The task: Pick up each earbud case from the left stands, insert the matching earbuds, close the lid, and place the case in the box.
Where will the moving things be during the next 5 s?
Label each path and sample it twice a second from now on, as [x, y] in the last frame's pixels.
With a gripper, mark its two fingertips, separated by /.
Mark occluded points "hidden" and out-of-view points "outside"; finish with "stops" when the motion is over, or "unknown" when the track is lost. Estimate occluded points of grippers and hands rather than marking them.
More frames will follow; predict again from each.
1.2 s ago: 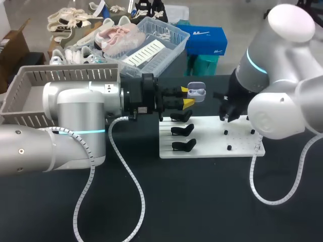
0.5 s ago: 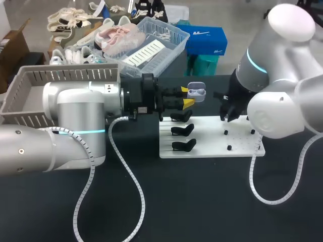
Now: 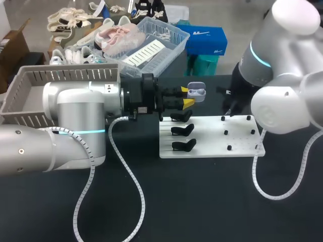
lavender earbud: [228, 112] [243, 109] [239, 103] [236, 97] [225, 86] [213, 84] [199, 88] [193, 91] stops
robot's right gripper: [226, 114]/[230, 115] [240, 112]/[244, 113] [256, 114]/[261, 114] [241, 97]/[245, 95] [228, 85]/[232, 83] [218, 82]/[222, 80] [200, 88]/[204, 86] [196, 91]/[199, 89] stops

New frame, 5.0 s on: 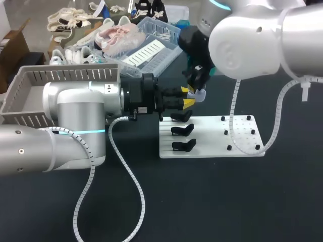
lavender earbud case: [196, 93] [197, 93] [197, 93] [197, 93] [197, 93] [197, 93] [197, 93] [197, 94] [196, 95] [170, 89] [139, 85]
robot's left gripper: [193, 94]/[194, 101] [193, 94]/[194, 101] [193, 94]/[194, 101] [193, 94]/[194, 101] [193, 94]/[194, 101] [193, 94]/[194, 101] [193, 94]/[194, 101] [193, 94]/[194, 101] [193, 94]/[194, 101] [171, 88]/[173, 94] [136, 84]/[138, 91]
robot's right gripper: [194, 90]/[198, 88] [194, 93]/[198, 91] [191, 92]/[199, 87] [195, 82]/[203, 77] [197, 74]/[205, 70] [196, 79]/[203, 75] [196, 81]/[204, 78] [198, 84]/[206, 81] [206, 80]/[214, 78] [215, 85]/[223, 83] [218, 82]/[227, 79]

